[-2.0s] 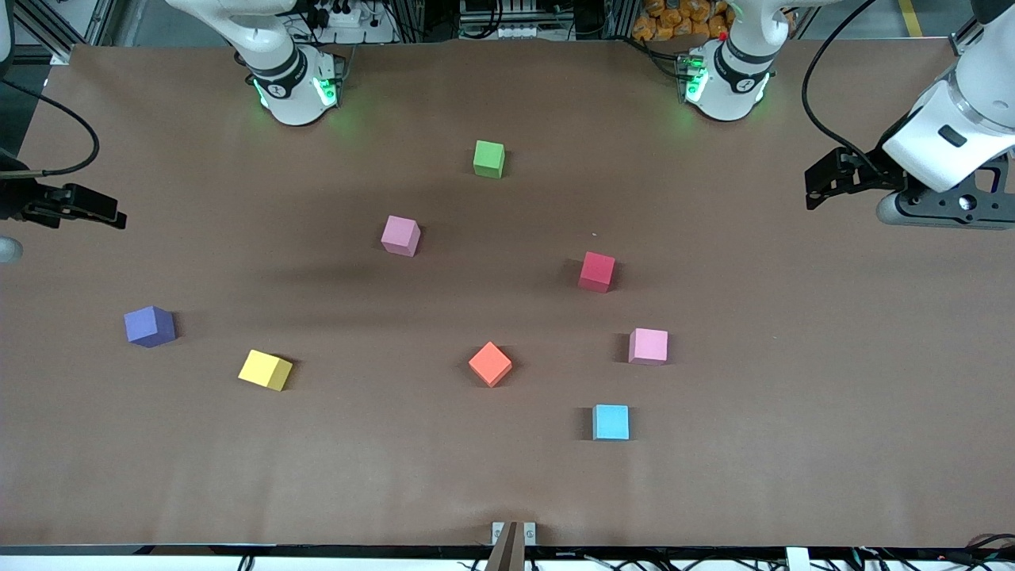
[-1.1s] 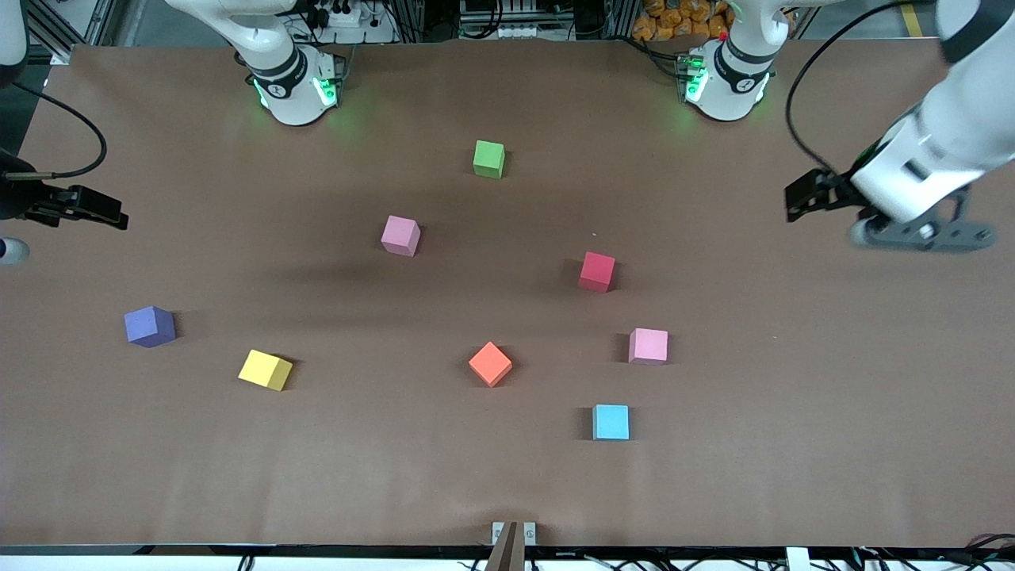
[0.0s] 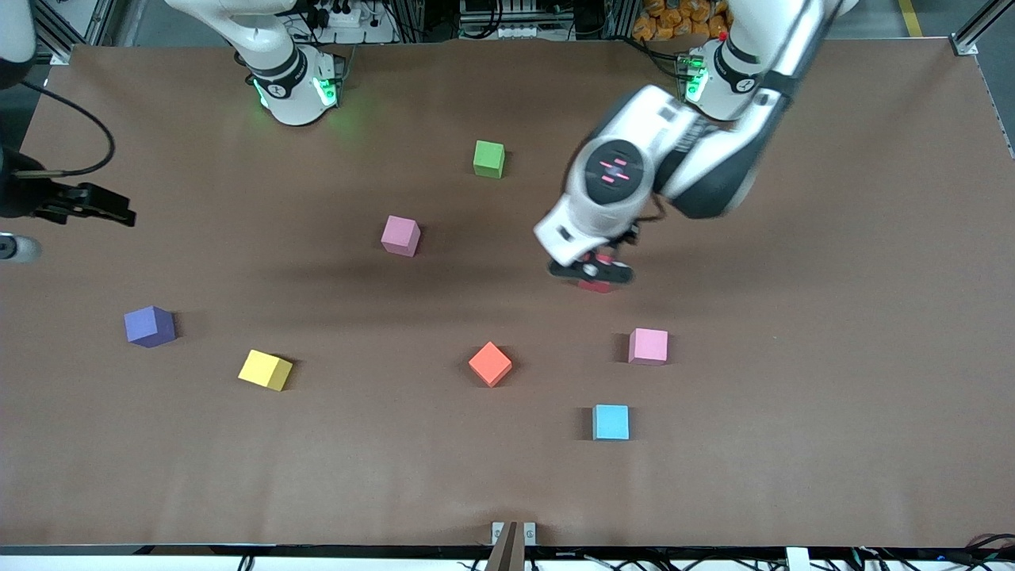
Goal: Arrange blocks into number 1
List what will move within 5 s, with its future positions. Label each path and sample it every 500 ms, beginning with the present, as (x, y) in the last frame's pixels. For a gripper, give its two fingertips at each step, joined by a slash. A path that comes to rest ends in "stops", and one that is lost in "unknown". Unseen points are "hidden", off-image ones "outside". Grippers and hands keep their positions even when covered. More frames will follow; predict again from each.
red block: (596, 271) (596, 271) (596, 271) (596, 271) (596, 271) (596, 271) (596, 271) (596, 271) (599, 275) (594, 273) (560, 244)
robot's left gripper: (561, 235)/(611, 240) (528, 208)/(574, 212) (512, 191)/(556, 195) (555, 235)/(597, 242) (563, 259)/(603, 274) (577, 264)/(616, 280) (578, 267)/(616, 282) (577, 267)/(616, 280) (583, 271)/(609, 277) (572, 269)/(599, 270) (540, 246)/(566, 244)
robot's right gripper: (71, 218)/(133, 220) (106, 224)/(167, 223) (163, 243)/(220, 238) (233, 252)/(284, 251) (298, 229)/(346, 231) (358, 213)/(400, 219) (365, 214)/(406, 220) (380, 218)/(420, 222) (381, 225)/(420, 227) (383, 231)/(420, 231) (395, 233)/(416, 233)

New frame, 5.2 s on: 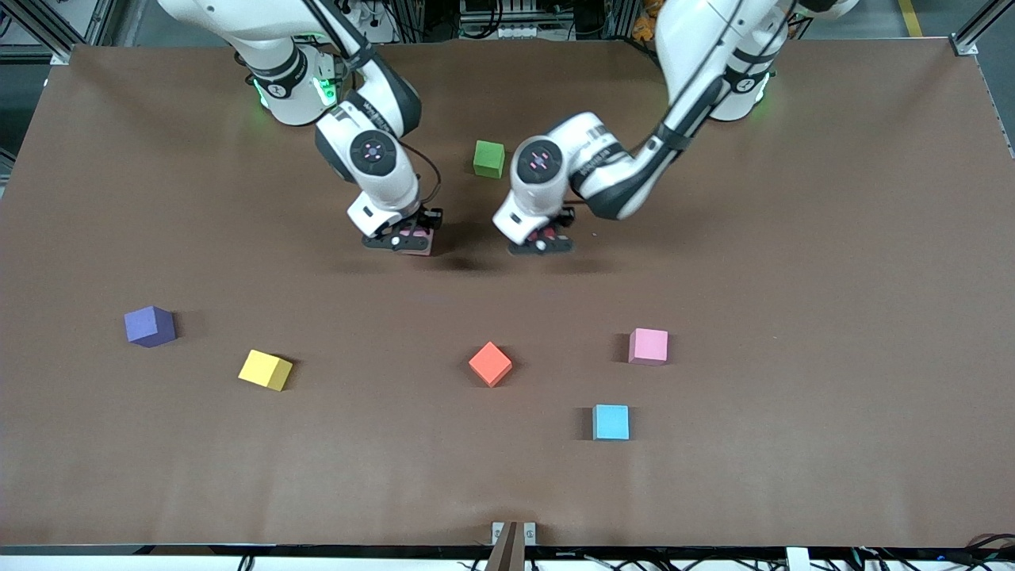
red block: (546, 232) (508, 196) (489, 188) (483, 180) (482, 179) (482, 179) (482, 179) (482, 179) (482, 179) (482, 179) hidden
pink block: (416, 236) (401, 246) (368, 266) (363, 270) (364, 269) (368, 267) (405, 248) (447, 231) (471, 218) (478, 209) (479, 204)
robot's left gripper: (524, 230)/(550, 228) (491, 196)/(516, 196) (474, 191)/(498, 192) (469, 181)/(493, 183) (468, 179)/(494, 181) (464, 189)/(503, 190) (543, 287)/(587, 279) (608, 330)/(653, 328) (624, 342)/(669, 343) stops
robot's right gripper: (404, 229)/(426, 230) (392, 234)/(415, 237) (352, 256)/(375, 260) (350, 257)/(374, 260) (350, 256)/(374, 259) (356, 254)/(379, 257) (382, 246)/(405, 246) (444, 220)/(467, 222) (462, 213)/(483, 216) (468, 204)/(489, 207) (469, 196)/(490, 198)

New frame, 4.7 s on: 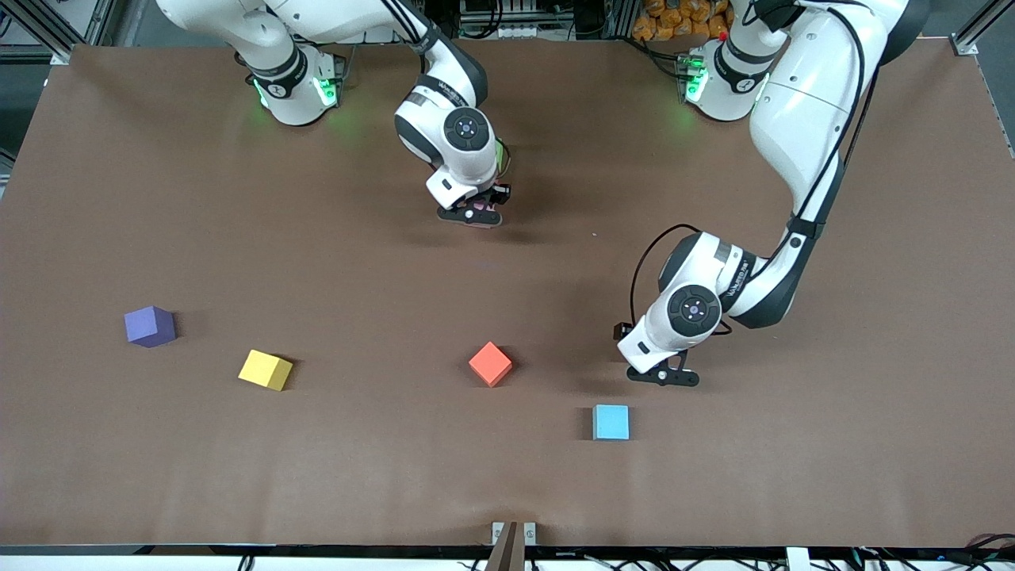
pink block: hidden hidden hidden hidden (549, 285) (512, 254) (496, 242) (482, 231) (479, 228) stops
robot's left gripper: (627, 339)/(670, 343) (626, 337)/(668, 341) (633, 340)/(662, 342) (623, 347)/(652, 345) (544, 303)/(573, 299) (492, 251)/(519, 249) (475, 239)/(501, 238) (469, 228)/(495, 229) (467, 224)/(492, 225) stops
robot's right gripper: (468, 202)/(489, 204) (467, 196)/(493, 198) (449, 211)/(489, 214) (335, 266)/(381, 271) (247, 286)/(294, 296) (219, 299)/(264, 309) (225, 340)/(266, 351) (216, 356)/(255, 370) (231, 369)/(270, 382) (242, 375)/(281, 387) (234, 379)/(275, 388)

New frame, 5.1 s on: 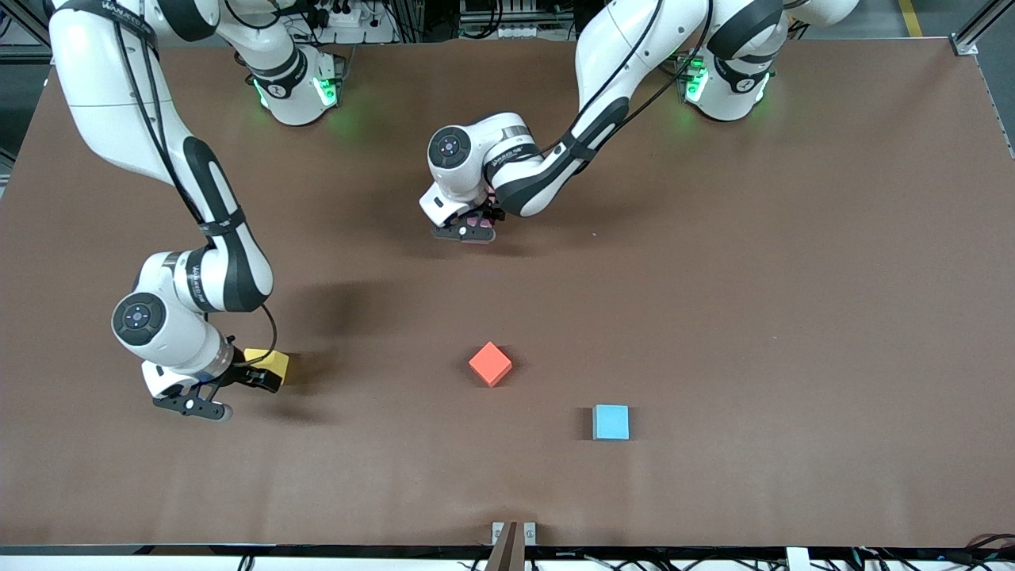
yellow block: (263, 368) (264, 368) (286, 363) (308, 358) (355, 336) (423, 297) (447, 278) (465, 261) (468, 256) stops
robot's left gripper: (462, 218)/(490, 220) (457, 241)/(497, 240) (502, 299)/(545, 290) (645, 366)/(691, 348) (722, 375)/(771, 362) (751, 355)/(802, 344) (766, 326)/(821, 322) (812, 278)/(871, 278) (845, 258)/(910, 259) (835, 251)/(900, 253) (845, 234)/(912, 236)
robot's right gripper: (232, 380)/(273, 389) (230, 382)/(272, 388) (240, 378)/(278, 379) (274, 377)/(302, 375) (344, 347)/(372, 345) (411, 301)/(436, 300) (443, 283)/(467, 283) (453, 268)/(477, 269) (455, 264)/(478, 265) stops

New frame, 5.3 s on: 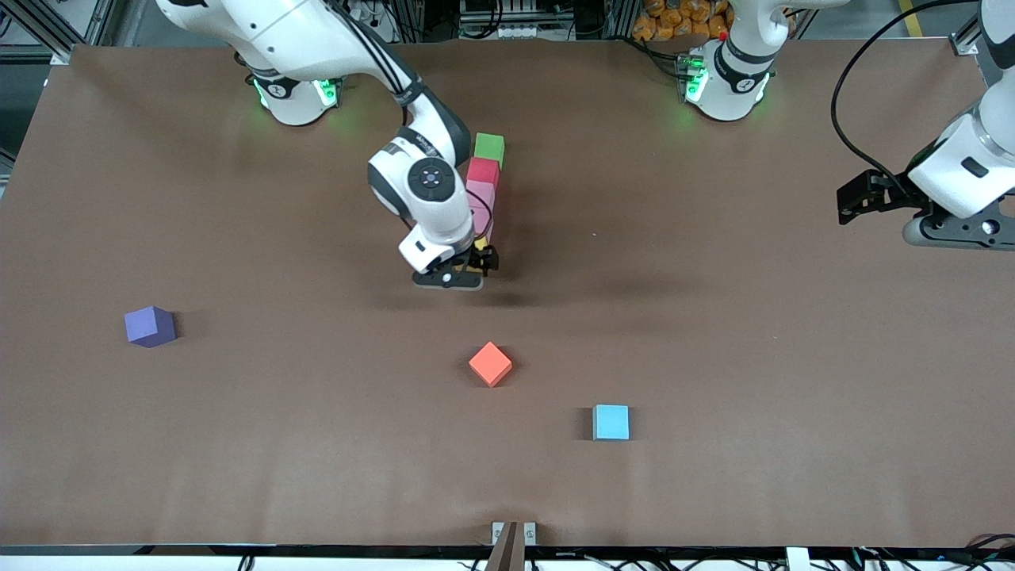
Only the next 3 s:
robot's right gripper: (444, 270)/(485, 272) (423, 296)/(468, 301) (441, 324)/(486, 317) (433, 339)/(479, 331) (321, 354)/(374, 351) (173, 305)/(232, 305) (73, 239)/(135, 244)

